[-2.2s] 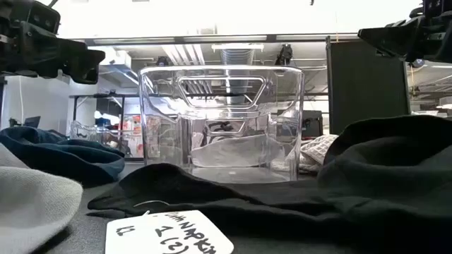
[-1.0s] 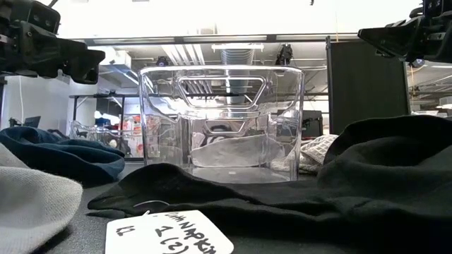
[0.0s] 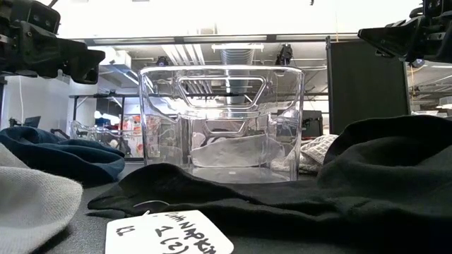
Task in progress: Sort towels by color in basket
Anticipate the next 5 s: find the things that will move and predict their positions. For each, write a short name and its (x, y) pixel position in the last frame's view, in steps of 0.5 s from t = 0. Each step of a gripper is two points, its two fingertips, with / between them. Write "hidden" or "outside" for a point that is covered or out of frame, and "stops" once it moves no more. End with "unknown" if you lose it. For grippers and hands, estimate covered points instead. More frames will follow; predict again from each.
left gripper: (105, 54)/(104, 57) (105, 54)/(104, 57) (105, 54)/(104, 57) (105, 54)/(104, 57) (101, 45)/(104, 51) (85, 8)/(103, 20) (89, 1)/(104, 5) (112, 5)/(124, 25) (117, 0)/(124, 22) (136, 5)/(140, 24) (155, 10)/(157, 27)
right gripper: (358, 35)/(359, 31) (358, 35)/(359, 31) (358, 35)/(359, 31) (358, 35)/(359, 31) (358, 33)/(360, 28) (355, 30)/(357, 25) (338, 46)/(339, 41) (339, 49)/(339, 43) (340, 32)/(340, 27) (353, 70)/(351, 65) (365, 108)/(362, 103)

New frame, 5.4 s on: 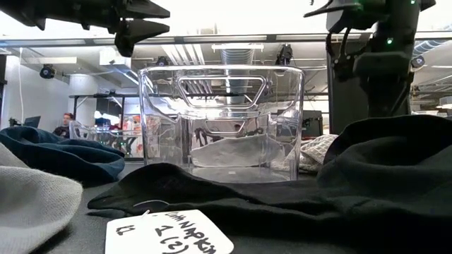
white waffle towel: (331, 154) (331, 154) (335, 138) (339, 121) (331, 95) (305, 54) (278, 22) (242, 26) (207, 31) (181, 43) (168, 56)
left gripper: (170, 14)/(169, 29) (172, 18)/(172, 32) (177, 17)/(177, 29) (183, 16)/(182, 27) (187, 13)/(186, 21) (188, 6)/(187, 9) (189, 0)/(188, 0) outside outside outside outside
right gripper: (376, 138)/(371, 134) (371, 150)/(357, 146) (356, 115)/(347, 111) (342, 80)/(337, 75) (333, 59)/(331, 54) outside outside outside outside (185, 9)/(183, 4) (180, 14)/(178, 9)

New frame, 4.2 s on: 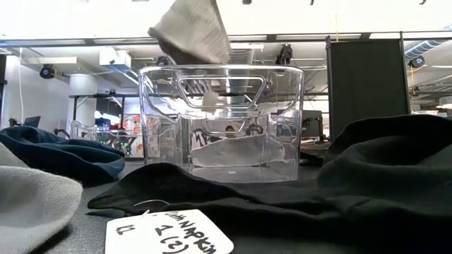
white waffle towel: (193, 32) (174, 51) (165, 59) (158, 69) (152, 83) (147, 105) (146, 128) (148, 138) (149, 140) stops
right gripper: outside (185, 9)/(183, 4) (177, 18)/(175, 12) (168, 31)/(166, 25) (158, 50)/(157, 44) (149, 70)/(148, 65) (151, 94)/(149, 89) (158, 109)/(154, 104) (162, 117)/(156, 110) (167, 120)/(160, 113) (172, 114)/(164, 108)

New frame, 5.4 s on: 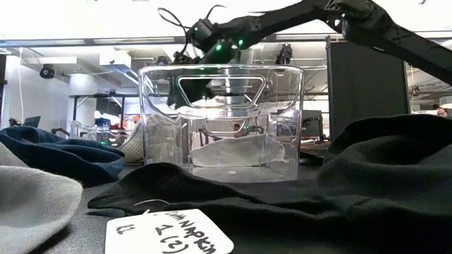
left gripper: outside outside (155, 75)/(152, 76) (155, 116)/(149, 115) (149, 133)/(140, 131) (145, 136)/(137, 134) (141, 136)/(132, 134) (144, 128)/(135, 127) (152, 104)/(145, 103) (169, 65)/(165, 66) (180, 35)/(177, 39)
right gripper: (175, 109)/(167, 105) (209, 76)/(205, 72) (235, 53)/(232, 49) (247, 54)/(244, 51) (251, 64)/(247, 60) (252, 66)/(248, 62) (252, 66)/(249, 63) (253, 67)/(249, 63) (269, 75)/(265, 71) (315, 107)/(311, 104) (344, 122)/(340, 119)

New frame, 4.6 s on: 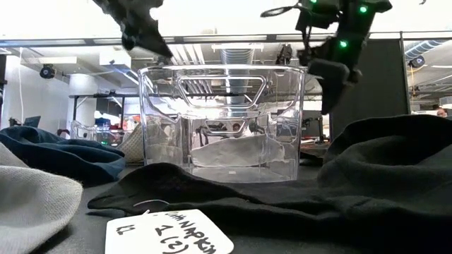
dark blue towel: (58, 156) (58, 156) (58, 156) (58, 156) (58, 156) (58, 156) (58, 156) (59, 154) (71, 138) (95, 110) (120, 83)
left gripper: (173, 56)/(169, 58) (182, 30)/(179, 35) (179, 47)/(176, 52) (165, 61)/(161, 64) (116, 92)/(112, 96) (108, 118)/(101, 118) (100, 143)/(90, 140) (94, 147)/(87, 144) (105, 99)/(100, 98) (124, 37)/(119, 37) outside
right gripper: (325, 114)/(321, 111) (349, 123)/(345, 121) (348, 120)/(344, 117) (345, 117)/(340, 114) (338, 114)/(333, 111) (338, 114)/(330, 112) (339, 114)/(327, 113) (339, 113)/(327, 113) (327, 107)/(316, 106) (287, 70)/(282, 62) (261, 33)/(259, 17)

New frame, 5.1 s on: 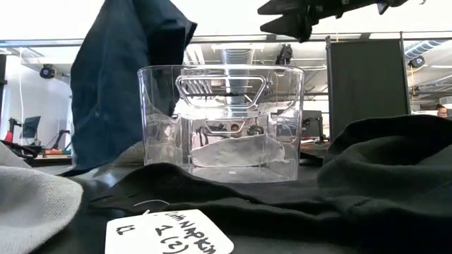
dark blue towel: (125, 78) (143, 67) (155, 58) (149, 59) (153, 59) (157, 58) (162, 58) (189, 46) (216, 34) (216, 28) (198, 24)
right gripper: (260, 28)/(257, 11) (234, 9)/(232, 3) (196, 3)/(197, 0) (201, 14)/(201, 9) (200, 9)/(201, 6) (199, 5)/(200, 3) (198, 0)/(199, 0) outside outside outside outside

